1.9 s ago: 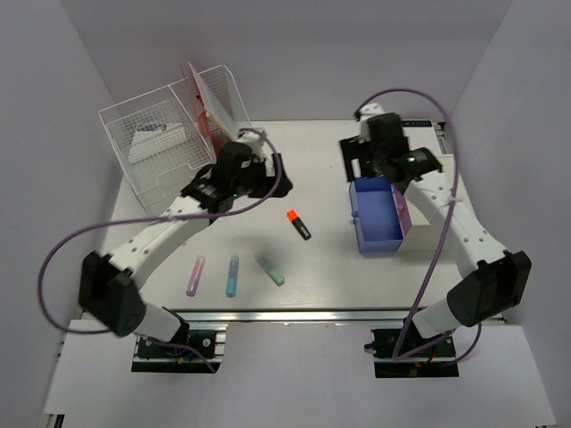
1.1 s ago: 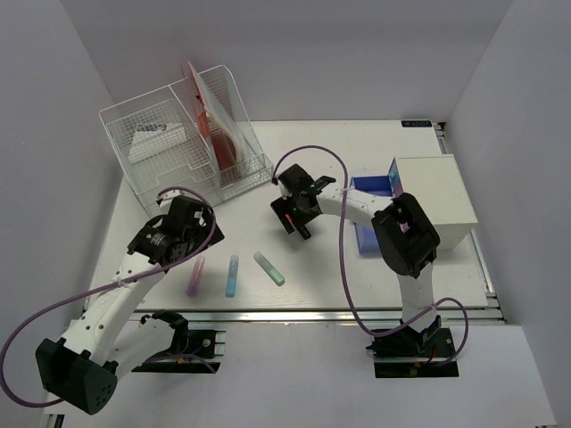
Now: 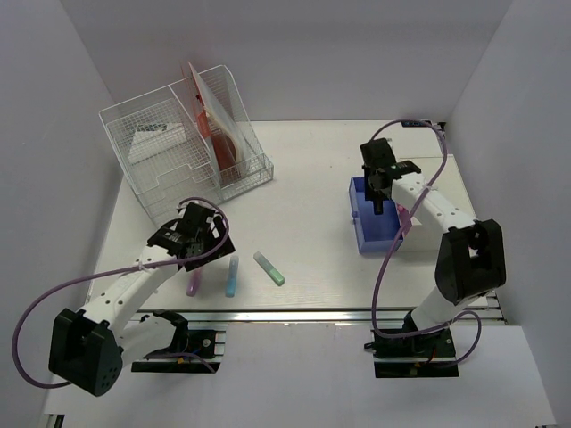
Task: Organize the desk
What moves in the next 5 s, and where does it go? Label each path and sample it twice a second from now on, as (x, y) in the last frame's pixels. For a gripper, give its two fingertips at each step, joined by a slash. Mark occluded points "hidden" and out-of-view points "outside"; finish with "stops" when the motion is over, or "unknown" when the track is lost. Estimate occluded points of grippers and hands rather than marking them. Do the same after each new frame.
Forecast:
black highlighter with orange cap: (377, 201) (374, 218) (374, 219) (374, 219) (374, 219) (374, 219) (374, 219) (374, 219) (373, 220) hidden hidden
blue highlighter: (232, 276) (232, 276) (232, 280) (288, 233) (352, 185) (375, 201) (377, 206) (385, 211) stops
green highlighter: (269, 268) (269, 268) (269, 268) (269, 268) (269, 268) (269, 268) (269, 268) (269, 268) (272, 267) (286, 243) (337, 219)
robot's left gripper: (203, 262)/(230, 250) (211, 267)/(236, 258) (228, 272)/(234, 272) (252, 220)/(258, 219) (355, 170)/(359, 170) (373, 189)/(385, 189) (340, 189)/(367, 190) (213, 224)/(242, 214) (181, 264)/(208, 246) (187, 263)/(213, 246) (185, 251)/(212, 237)
robot's right gripper: (373, 197)/(382, 196) (364, 198)/(393, 197) (367, 192)/(397, 194) (376, 191)/(407, 195) (391, 183)/(423, 192) (396, 185)/(428, 195) (384, 189)/(416, 194) (306, 223)/(331, 209) (260, 267)/(278, 249) (272, 263)/(277, 259) (353, 186)/(360, 185)

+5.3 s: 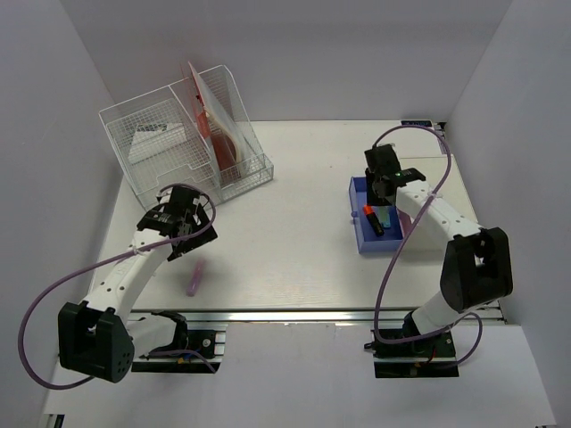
pink highlighter: (195, 276) (195, 276) (195, 276) (203, 274) (241, 236) (329, 201) (363, 208) (363, 215) (363, 215) hidden hidden
blue drawer: (377, 215) (377, 215) (377, 215) (377, 215) (377, 215) (377, 215) (377, 215) (377, 215) (377, 215) (402, 214) (410, 214)
robot's left gripper: (181, 253)/(208, 239) (182, 263)/(209, 251) (188, 276)/(212, 268) (201, 275)/(210, 271) (224, 249)/(231, 248) (341, 179)/(348, 180) (367, 192)/(387, 193) (341, 191)/(365, 194) (336, 217)/(341, 218) (364, 204)/(382, 208) (375, 200)/(395, 203)
robot's right gripper: (375, 201)/(386, 200) (354, 197)/(381, 194) (350, 197)/(377, 193) (352, 198)/(380, 195) (360, 181)/(390, 181) (402, 161)/(433, 171) (433, 160)/(462, 175) (451, 162)/(479, 174) (444, 172)/(465, 182) stops

